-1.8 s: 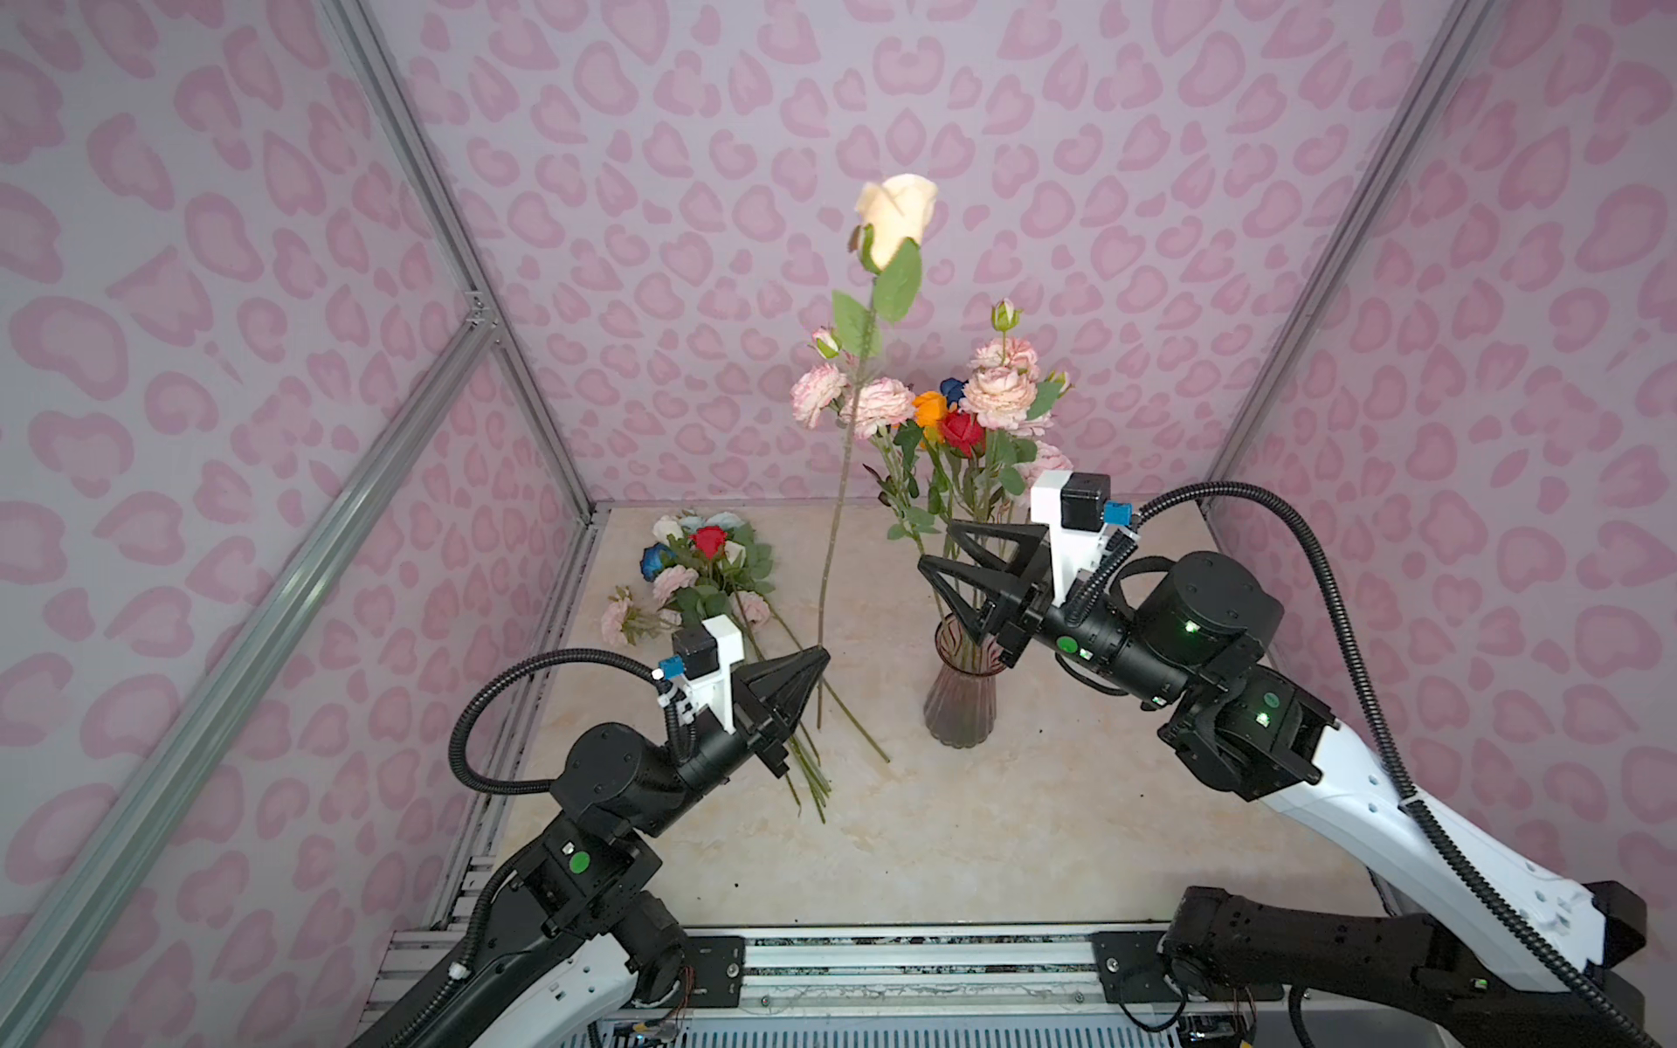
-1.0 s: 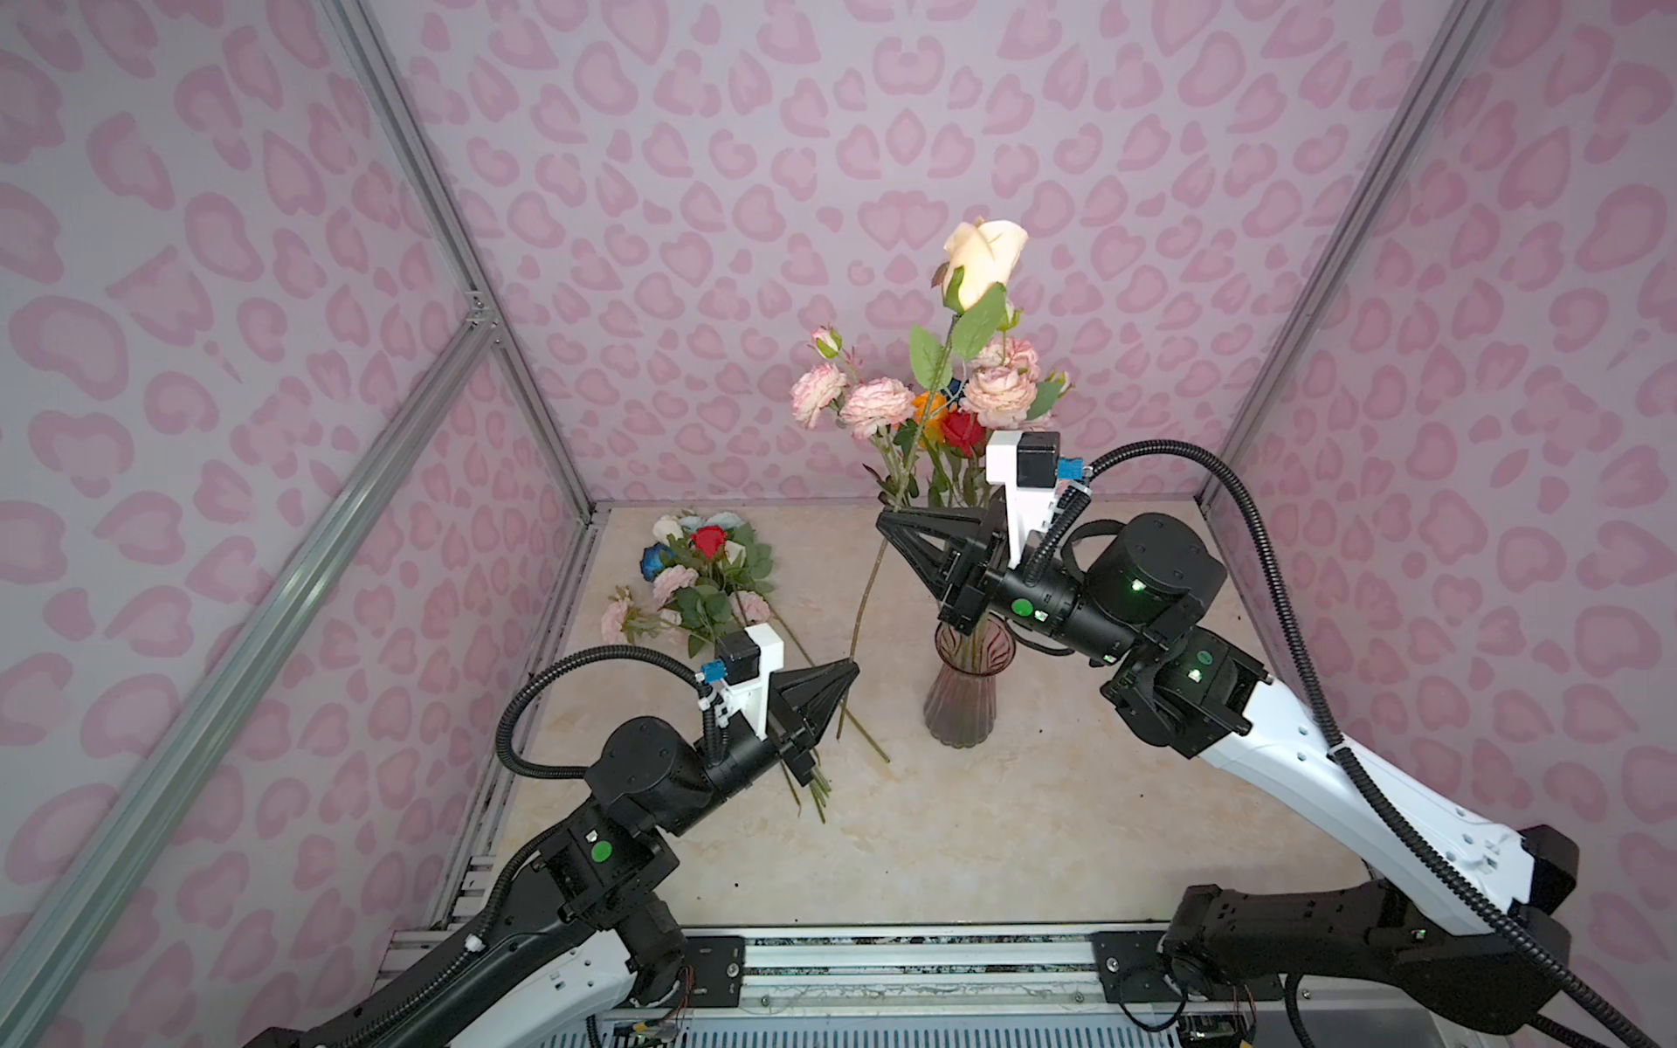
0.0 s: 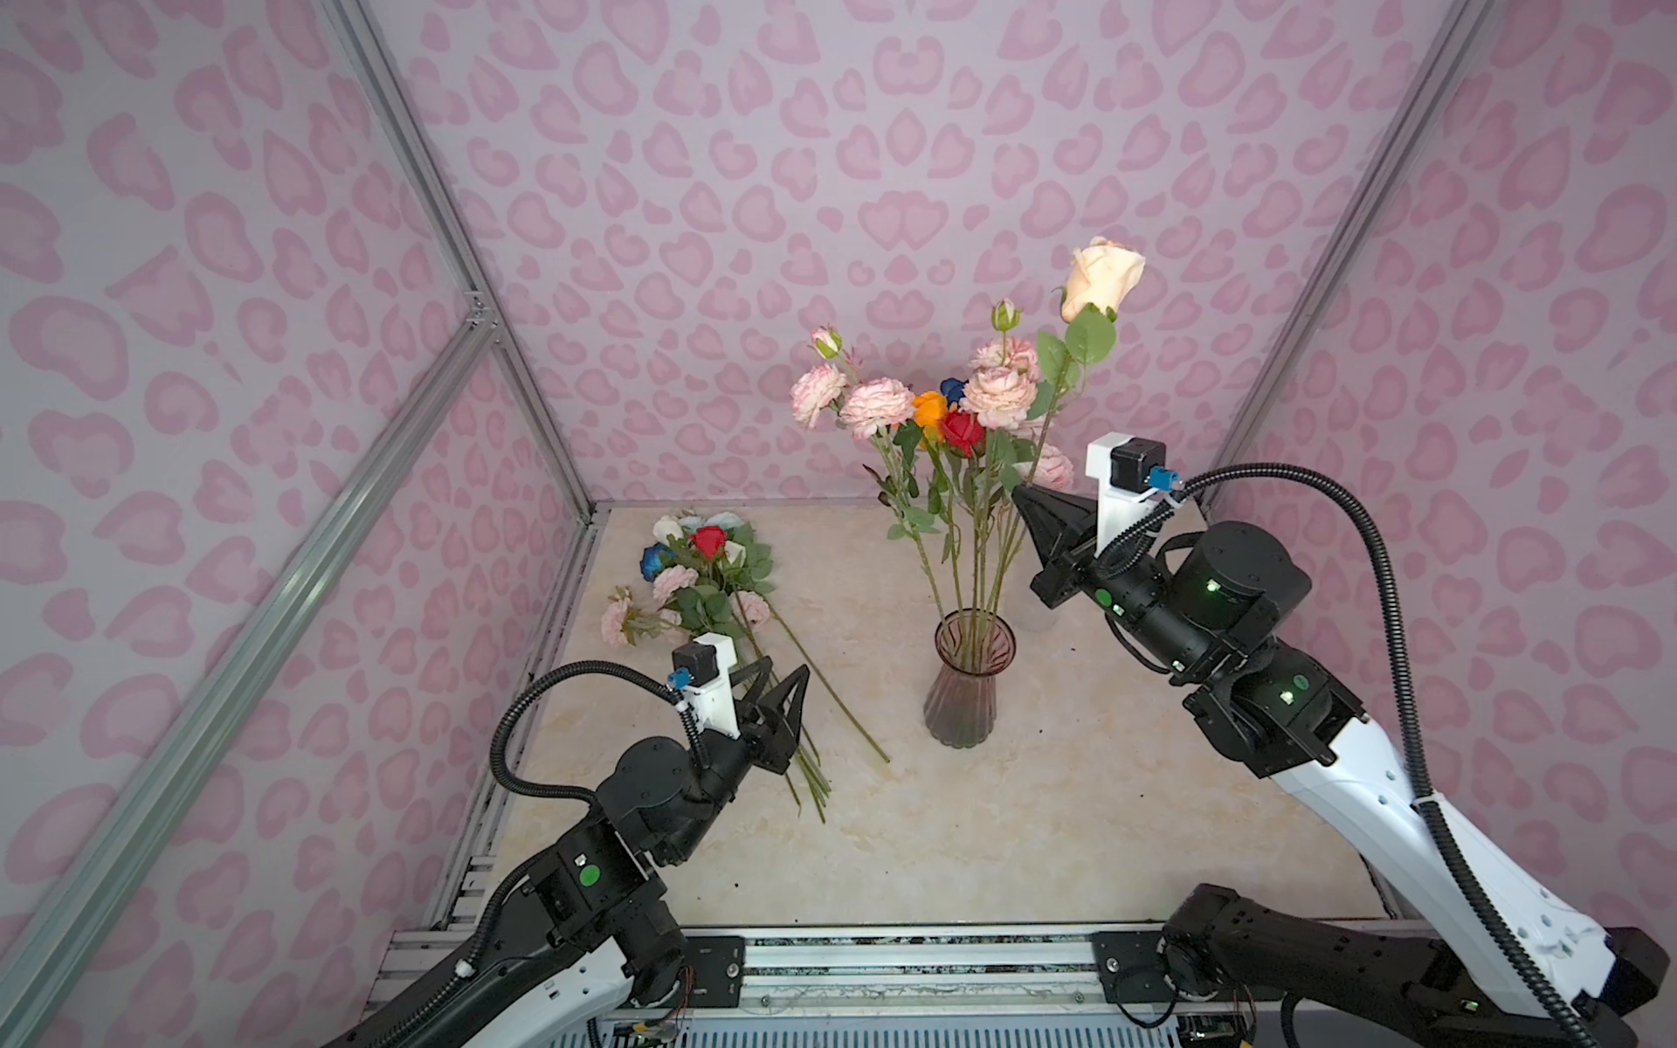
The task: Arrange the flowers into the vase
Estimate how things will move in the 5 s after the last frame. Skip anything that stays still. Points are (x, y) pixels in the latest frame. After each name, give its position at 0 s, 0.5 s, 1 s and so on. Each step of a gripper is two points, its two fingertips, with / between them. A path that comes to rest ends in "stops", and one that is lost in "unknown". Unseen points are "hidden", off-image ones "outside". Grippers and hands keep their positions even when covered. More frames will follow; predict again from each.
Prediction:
cream rose: (1053, 406) (996, 529) (991, 542) (994, 539) (996, 537) (996, 537) (996, 537) (996, 537) (989, 533) (983, 528) (946, 498)
purple ribbed vase: (967, 681) (967, 681) (967, 681) (967, 681) (967, 681) (967, 681) (967, 681) (967, 681) (963, 678) (958, 675) (935, 645)
robot's left gripper: (773, 659)/(807, 668) (778, 662)/(812, 671) (787, 663)/(822, 671) (772, 662)/(808, 663) (731, 661)/(767, 649) (719, 662)/(754, 646) (690, 679)/(724, 660) (686, 696)/(718, 677) stops
robot's right gripper: (1016, 490)/(1017, 490) (981, 559)/(993, 553) (994, 587)/(1011, 579) (1021, 598)/(1039, 591) (1049, 617)/(1070, 609) (1047, 622)/(1073, 615) (1043, 624)/(1071, 625) (1002, 637)/(1022, 638) (994, 643)/(1008, 644) (991, 633)/(996, 634) (961, 597)/(966, 597)

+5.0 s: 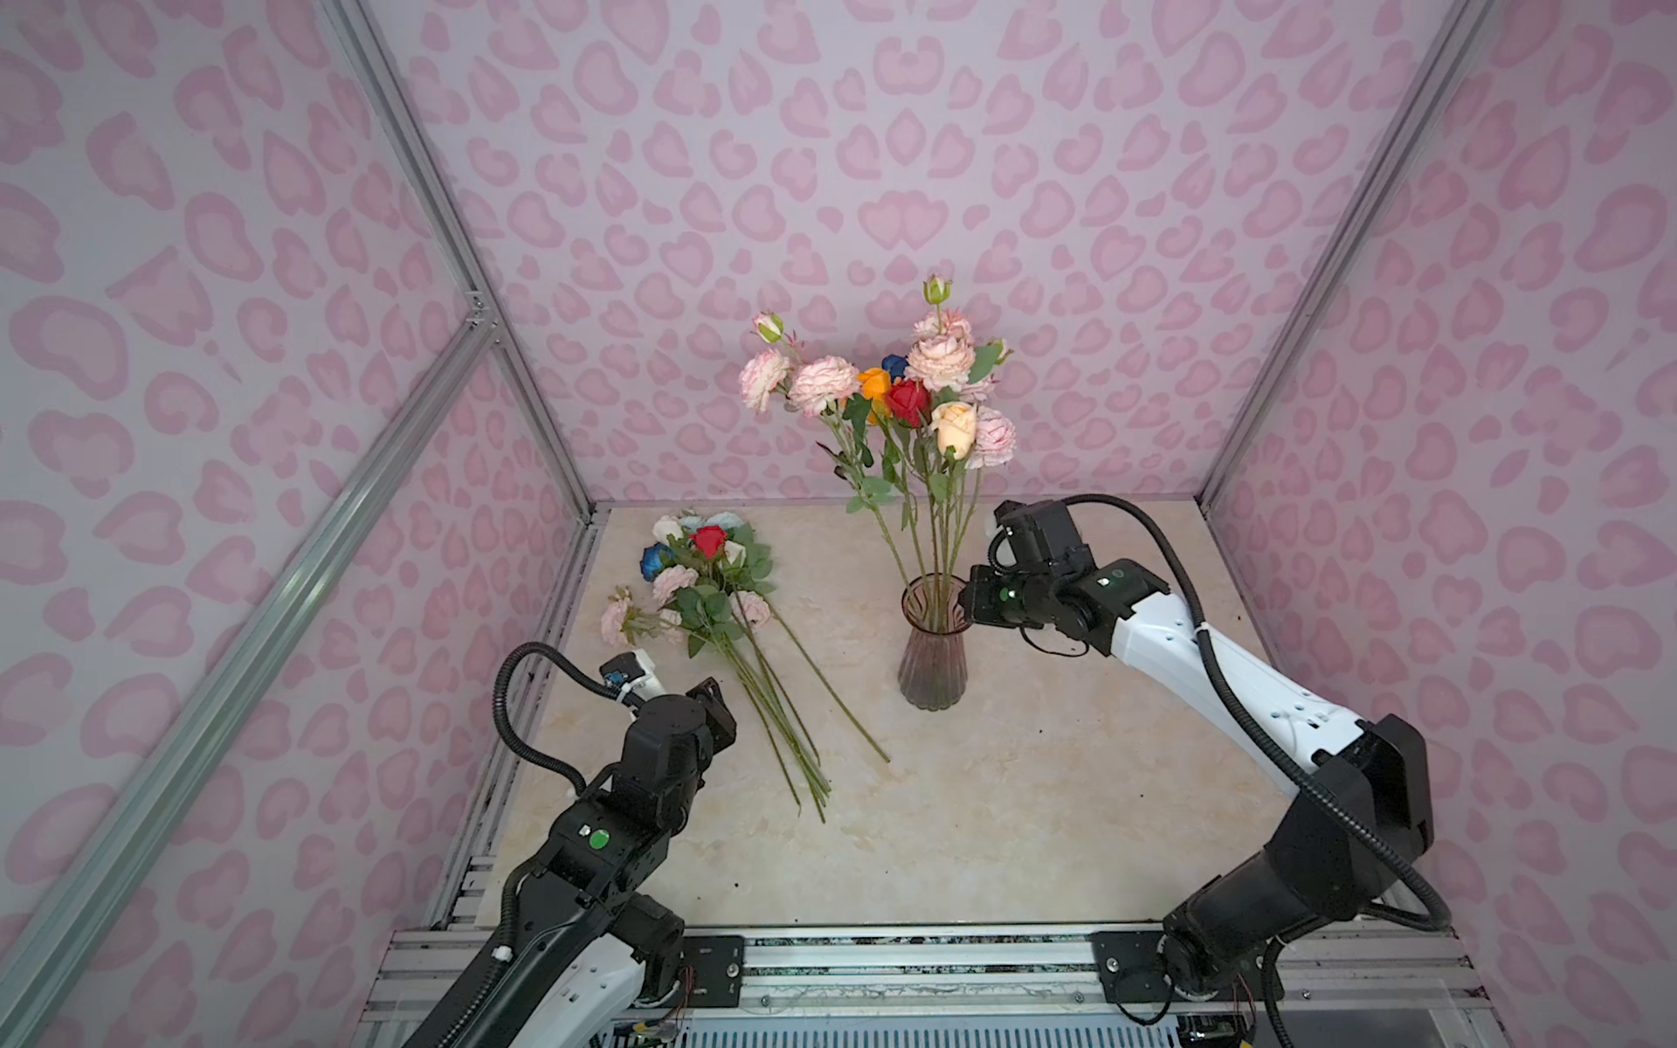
cream rose: (946, 498) (914, 443) (909, 422) stops
purple ribbed vase: (935, 645) (904, 589) (899, 569) stops
clear glass vase: hidden (1043, 574) (1043, 574) (1043, 574) (1043, 574) (1043, 573) (1044, 570) (1045, 568) (1030, 586) (992, 636) (954, 686)
robot's left gripper: (682, 700)/(713, 681) (679, 698)/(710, 679) (680, 699)/(712, 681) (683, 693)/(718, 675) (685, 691)/(720, 673) (704, 692)/(738, 676) (710, 691)/(743, 676) (710, 690)/(743, 675) (709, 691)/(742, 676) (715, 686)/(747, 671) (727, 687)/(759, 672)
robot's right gripper: (961, 597)/(966, 598) (928, 541)/(932, 541) (922, 520)/(925, 521) (918, 517)/(931, 521) (973, 512)/(988, 515) (1091, 504)/(1115, 509) (1072, 528)/(1090, 532) (1072, 527)/(1077, 529) (1072, 533)/(1076, 534) (1027, 577)/(1031, 577) (975, 644)/(978, 643)

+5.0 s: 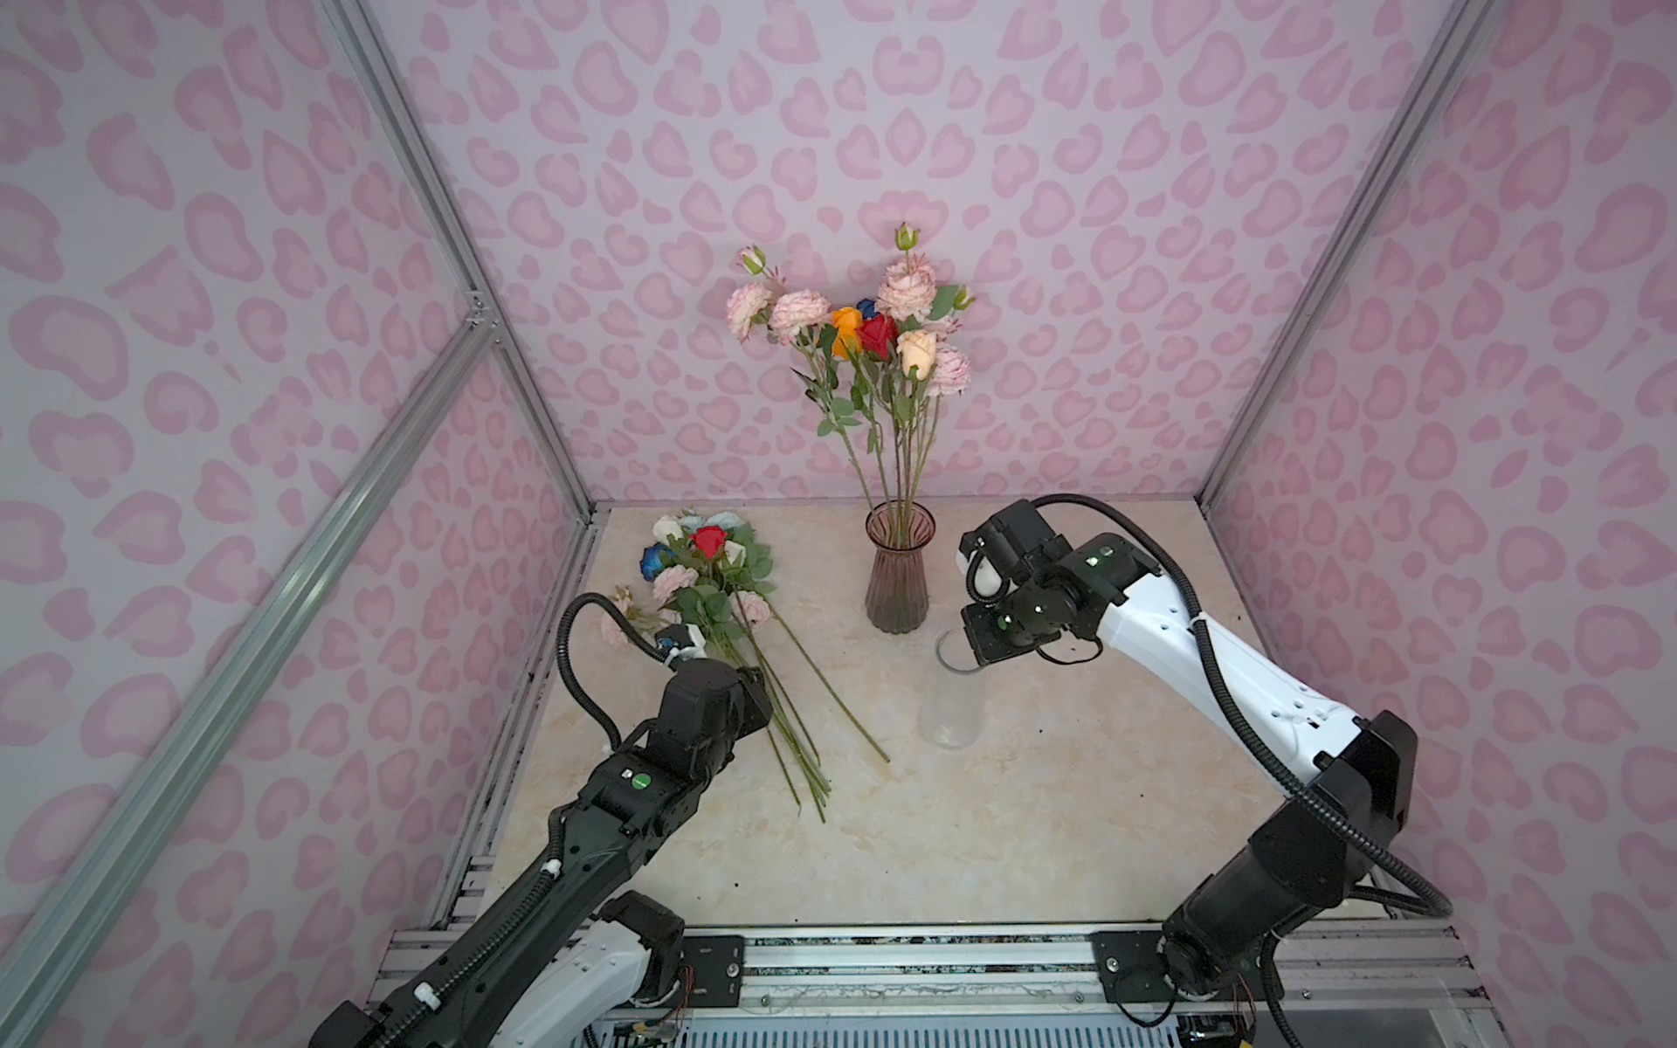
pink peony stem: (694, 639) (694, 639) (694, 639) (694, 639) (701, 631) (681, 577) (726, 479) (802, 446) (880, 414) (957, 383) (1004, 372)
robot's left gripper: (727, 687)/(759, 672) (728, 689)/(760, 673) (721, 681)/(753, 665) (728, 682)/(748, 669) (738, 667)/(741, 665) (706, 626)/(709, 624) (777, 603)/(781, 604) (872, 585)/(875, 588) (819, 581)/(849, 605) (746, 630)/(781, 641) (751, 639)/(785, 648)
robot's right gripper: (975, 644)/(978, 643) (959, 649)/(972, 645) (975, 624)/(994, 618) (1007, 638)/(1026, 631) (1009, 636)/(1026, 630) (1006, 632)/(1022, 627) (938, 642)/(957, 625) (841, 664)/(854, 643) (865, 634)/(866, 633) (976, 543)/(977, 542) (957, 554)/(959, 553)

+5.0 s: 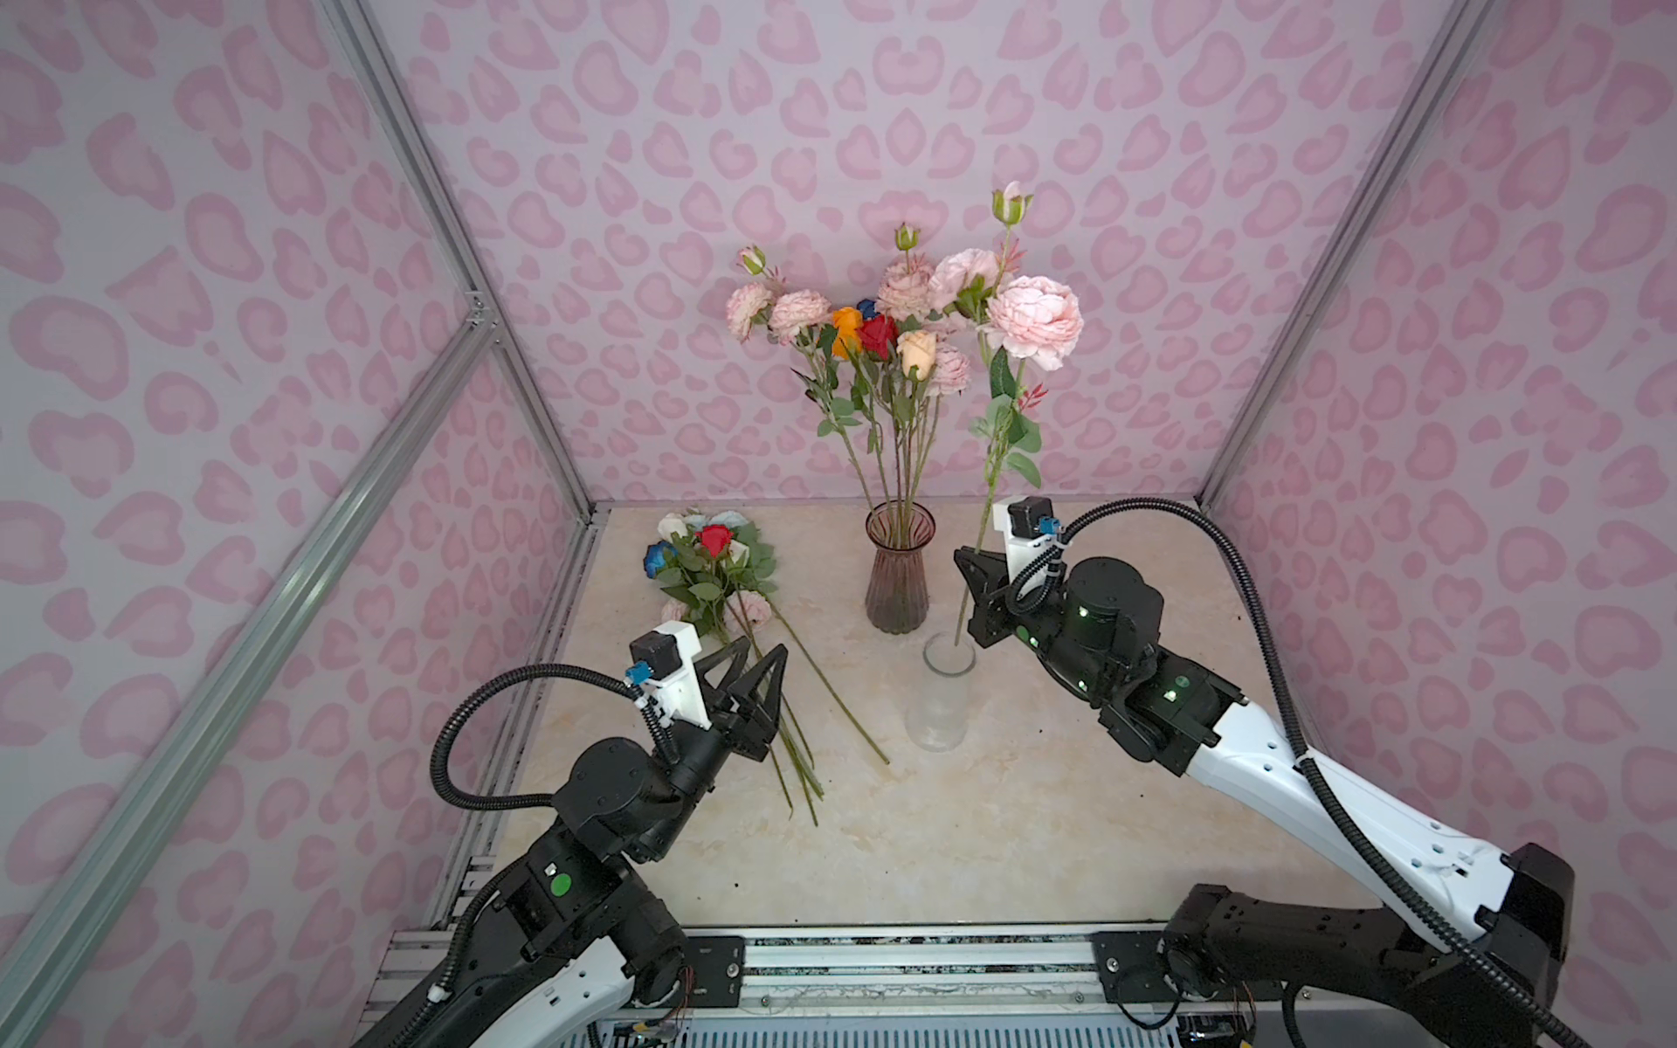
pink peony stem: (1004, 372) (976, 431) (941, 494) (949, 529) stops
white rose with bare stem: (763, 639) (763, 639) (763, 639) (763, 639) (763, 639) (763, 639) (763, 639) (763, 639) (753, 593) (778, 545) (813, 532)
robot's left gripper: (750, 639)/(785, 648) (762, 647)/(796, 654) (767, 648)/(801, 656) (771, 650)/(805, 657) (745, 654)/(783, 647) (739, 647)/(753, 640) (747, 623)/(758, 618) (748, 629)/(752, 627) (750, 599)/(752, 598) (780, 535)/(782, 535) (839, 589)/(841, 590)
robot's right gripper: (957, 554)/(959, 553) (932, 610)/(933, 609) (926, 626)/(932, 624) (931, 636)/(939, 632) (973, 637)/(987, 631) (999, 651)/(1011, 646) (999, 658)/(1011, 655) (994, 660)/(1005, 657) (992, 655)/(1002, 652) (989, 622)/(1005, 615) (837, 653)/(859, 628)

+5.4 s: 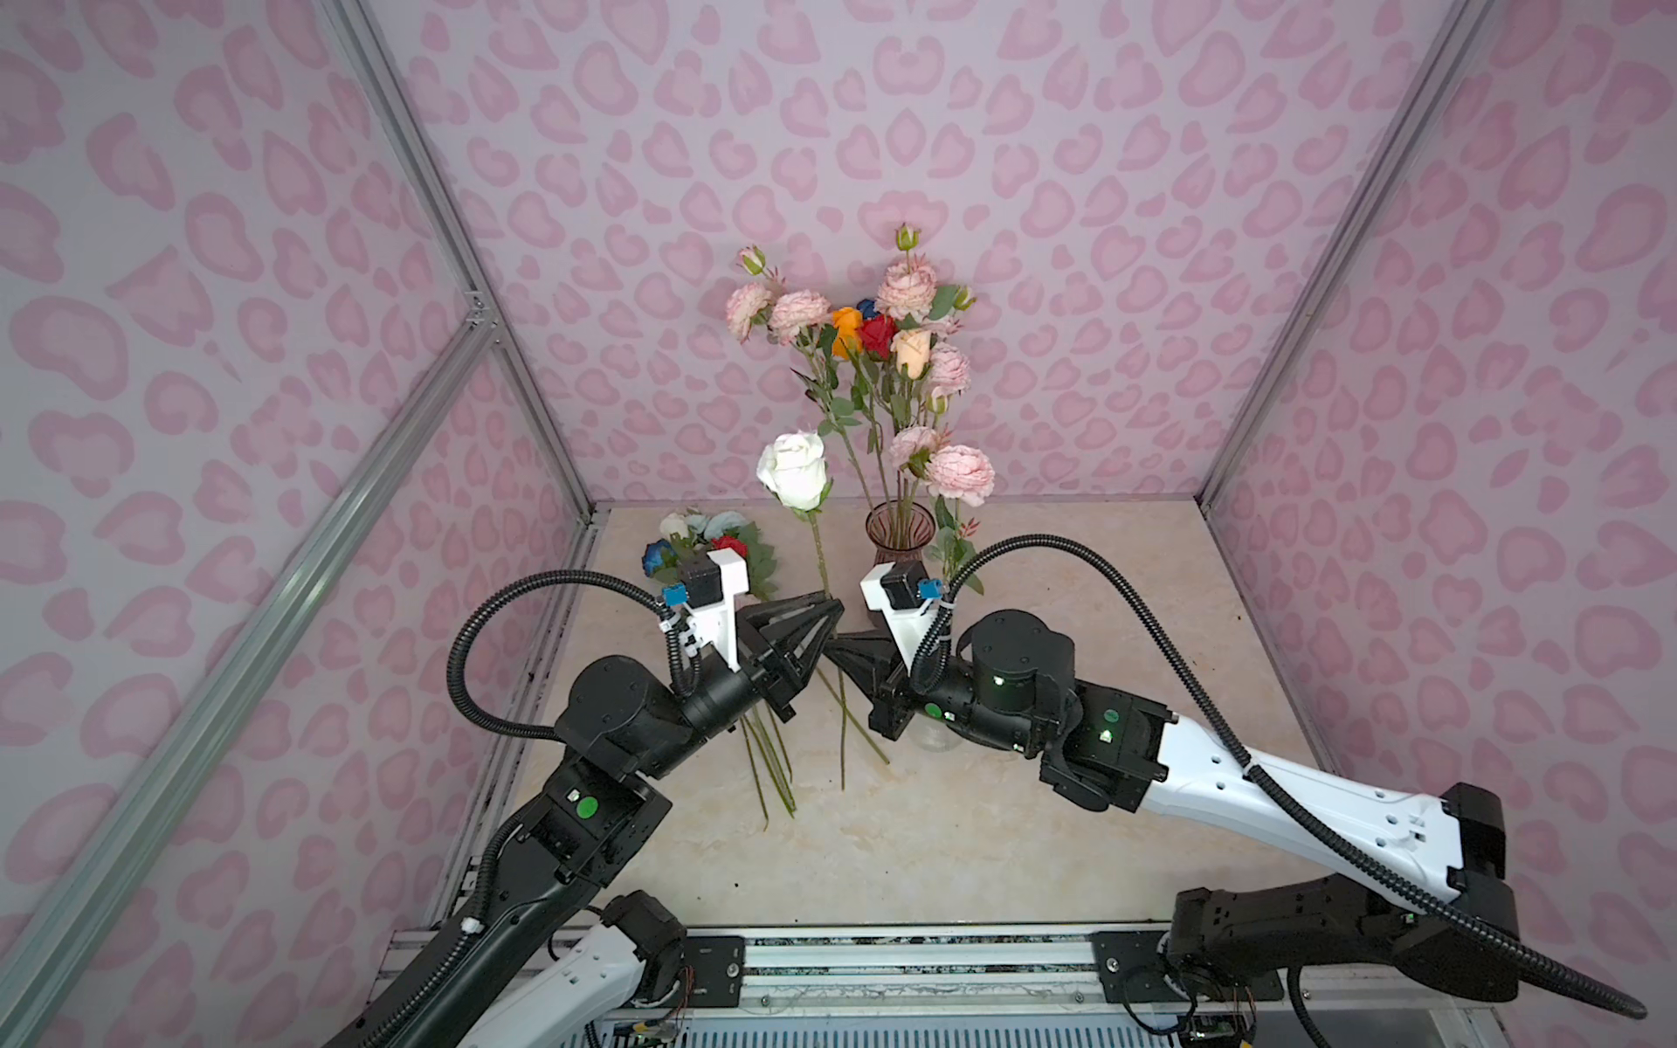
white rose with bare stem: (815, 545) (983, 472) (1019, 458) (1035, 469) (1003, 539) (1001, 552) (985, 540) (1009, 550) stops
robot's left gripper: (829, 595)/(841, 605) (699, 624)/(742, 613) (683, 665)/(726, 643) (695, 676)/(737, 656) (718, 676)/(759, 657) (725, 678)/(765, 661) (717, 659)/(748, 643) (739, 638)/(760, 628) (729, 642)/(740, 637) (738, 641)/(741, 639) (733, 626)/(735, 625)
robot's right gripper: (825, 643)/(826, 642) (952, 562)/(953, 562) (1045, 488)/(1046, 487) (1005, 548)/(1005, 548) (976, 586)/(983, 585) (985, 589)/(996, 586) (1005, 598)/(1019, 594) (1032, 609)/(1046, 606) stops

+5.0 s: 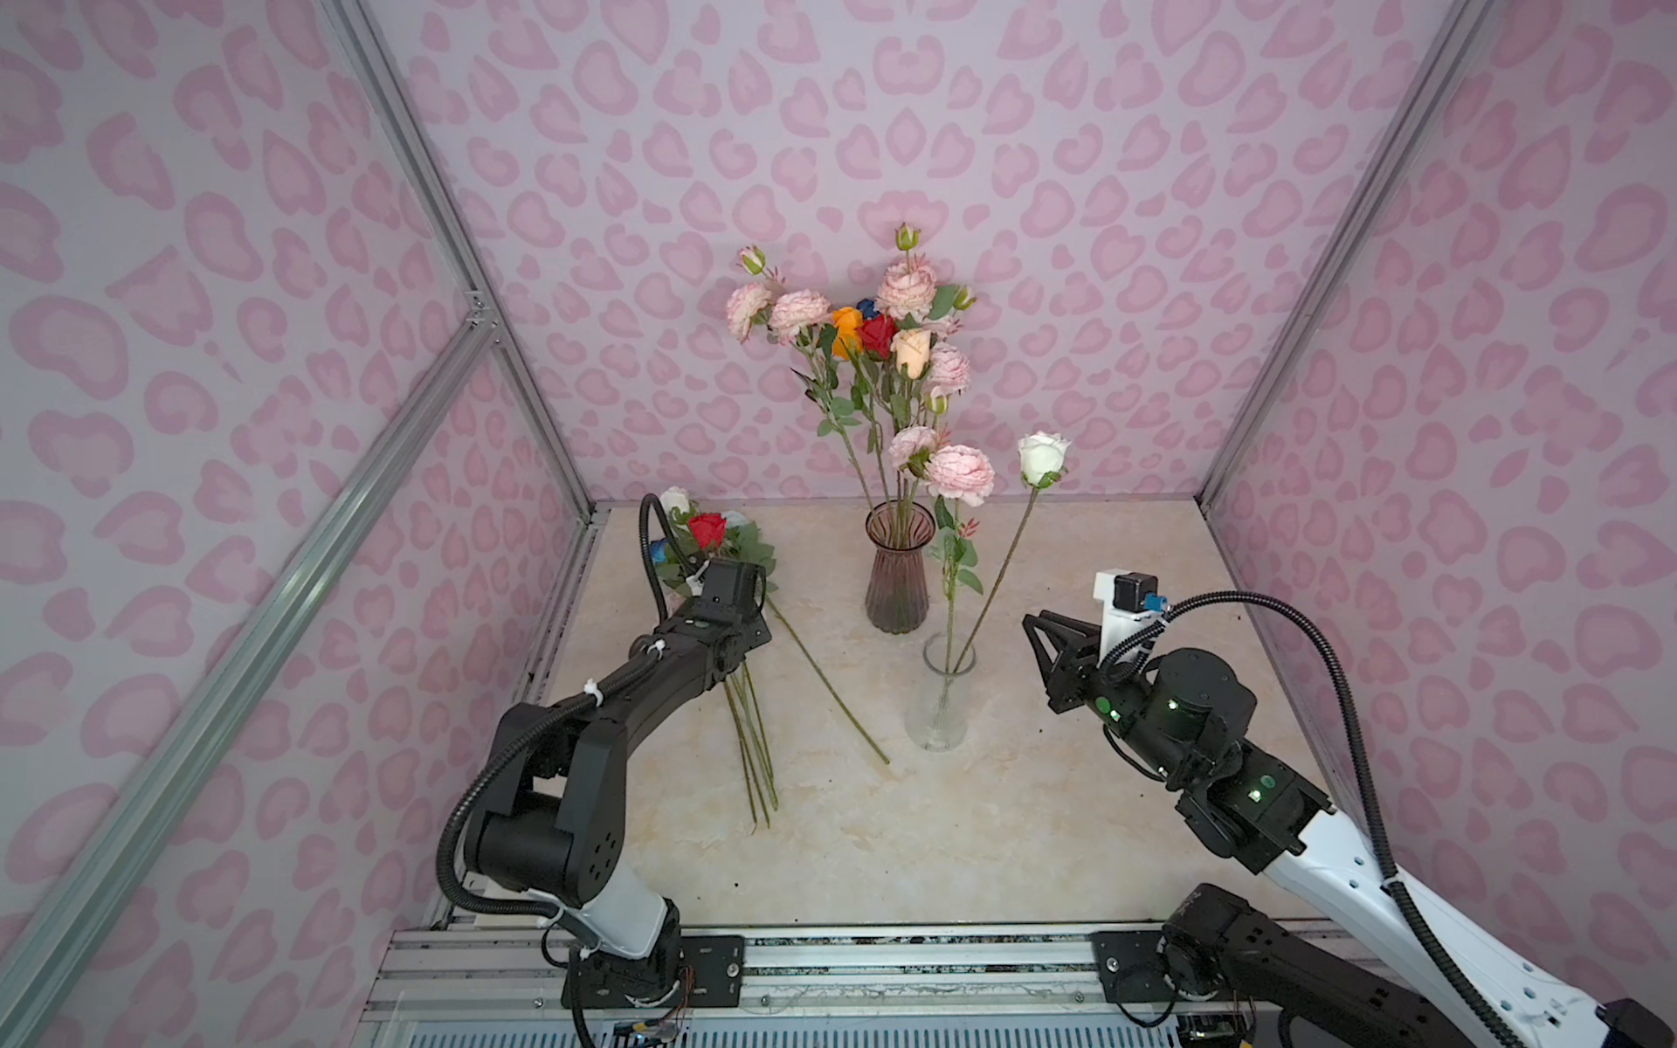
white rose with leaves: (710, 587) (753, 523) (796, 458) (871, 443) (955, 440) (1023, 443) (1026, 470) (1012, 511) (998, 537) stops
robot's left gripper: (733, 626)/(735, 625) (759, 569)/(761, 569) (789, 561)/(791, 561) (881, 624)/(883, 625) (887, 630)/(892, 635) (785, 641)/(815, 644) (762, 661)/(791, 660) (770, 667)/(800, 666) (768, 671)/(802, 667) (771, 658)/(792, 652) (784, 673)/(793, 670)
robot's right gripper: (1025, 619)/(1038, 616) (1030, 607)/(1042, 604) (971, 613)/(988, 602) (896, 602)/(919, 580) (886, 582)/(887, 581) (1001, 506)/(1003, 506) (1019, 509)/(1020, 509) (988, 579)/(996, 576) (1009, 585)/(1021, 581) (1032, 615)/(1045, 611) (1035, 624)/(1049, 620)

